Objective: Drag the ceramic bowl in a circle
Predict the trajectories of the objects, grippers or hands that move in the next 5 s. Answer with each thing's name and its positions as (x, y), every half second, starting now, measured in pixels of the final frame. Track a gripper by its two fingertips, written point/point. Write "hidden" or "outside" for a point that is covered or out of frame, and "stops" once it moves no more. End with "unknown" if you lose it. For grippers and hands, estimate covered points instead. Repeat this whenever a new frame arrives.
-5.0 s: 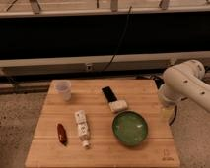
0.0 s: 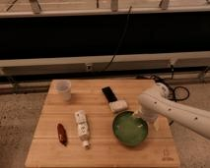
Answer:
robot's right gripper: (154, 131)/(133, 119) (154, 134)/(133, 122) (155, 135)/(133, 124) (155, 136)/(133, 125) (155, 137)/(134, 125) (155, 137)/(134, 126) (155, 138)/(134, 127) (155, 138)/(134, 127) (155, 139)/(134, 127) (151, 138)/(137, 130) (148, 137)/(139, 132)

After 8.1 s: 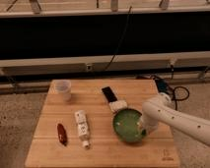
green ceramic bowl: (130, 126) (130, 126) (130, 126) (130, 126) (130, 126) (120, 124) (111, 133) (126, 134) (136, 129) (131, 125) (122, 122)
robot's right gripper: (144, 135)/(142, 134) (144, 135)/(142, 134) (144, 135)/(142, 134) (144, 135)/(142, 134) (144, 135)/(142, 134) (132, 131)/(130, 131) (128, 139)/(127, 139) (145, 141)/(143, 141) (155, 136)/(153, 136) (149, 128)/(147, 127) (137, 128)/(135, 128)

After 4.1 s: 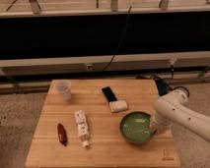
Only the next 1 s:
green ceramic bowl: (137, 127) (129, 124) (122, 122)
robot's right gripper: (155, 133)/(153, 133) (147, 127)/(145, 126) (135, 130)/(134, 130)

